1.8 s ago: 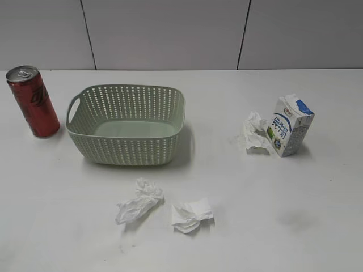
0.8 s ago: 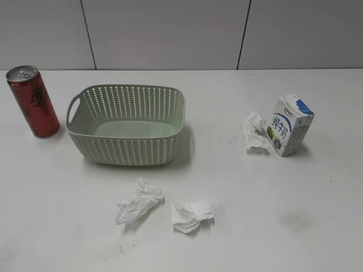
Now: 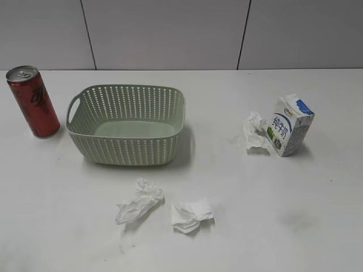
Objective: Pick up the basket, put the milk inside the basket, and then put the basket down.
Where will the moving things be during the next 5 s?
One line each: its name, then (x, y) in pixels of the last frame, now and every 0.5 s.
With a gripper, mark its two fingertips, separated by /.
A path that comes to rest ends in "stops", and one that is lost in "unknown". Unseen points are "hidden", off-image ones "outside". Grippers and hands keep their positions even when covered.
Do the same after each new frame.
green perforated basket: (127, 125) (127, 125) (127, 125) (127, 125) (130, 123) (134, 117) (131, 107) (128, 97) stops
robot's left gripper: outside outside (49, 108)/(82, 108) (69, 123)/(98, 123) (87, 131)/(97, 130) (88, 132)/(88, 132) (78, 104)/(78, 104) stops
robot's right gripper: outside outside outside outside outside outside outside outside outside (313, 98)/(349, 87) (285, 122)/(316, 113)

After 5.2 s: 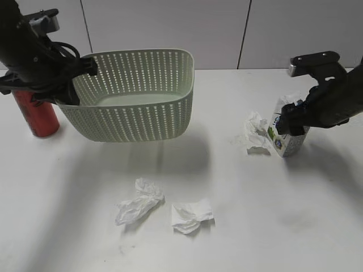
green perforated basket: (129, 95) (129, 95) (128, 97) (126, 100) (125, 102) (122, 110) (125, 105) (132, 105) (137, 117) (139, 125) (139, 126)
white and blue milk carton: (290, 125) (293, 117) (264, 109) (211, 101) (158, 94) (148, 98) (149, 92) (153, 92) (157, 105) (159, 114) (159, 116)
robot's left gripper: (77, 106)/(77, 106) (77, 106)/(77, 106) (77, 106)/(77, 106) (74, 110)/(74, 110) (73, 111)/(73, 111) (68, 113)/(68, 113) (72, 109)/(72, 109) (81, 112)/(81, 112) (90, 124)/(90, 124) (87, 130)/(102, 127) (63, 109)/(96, 104)
robot's right gripper: (281, 130)/(310, 123) (285, 134)/(300, 130) (287, 97)/(303, 91) (203, 21)/(219, 12) (142, 94)/(154, 82) (134, 104)/(154, 84) (158, 36)/(186, 14) (318, 58)/(354, 48) (350, 156)/outside (360, 164)/outside (358, 158)/outside

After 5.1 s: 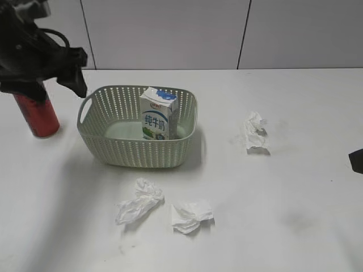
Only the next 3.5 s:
robot's left gripper: (48, 98)/(84, 94) outside outside outside outside outside outside outside
robot's right gripper: (358, 160)/outside outside outside outside outside outside outside outside

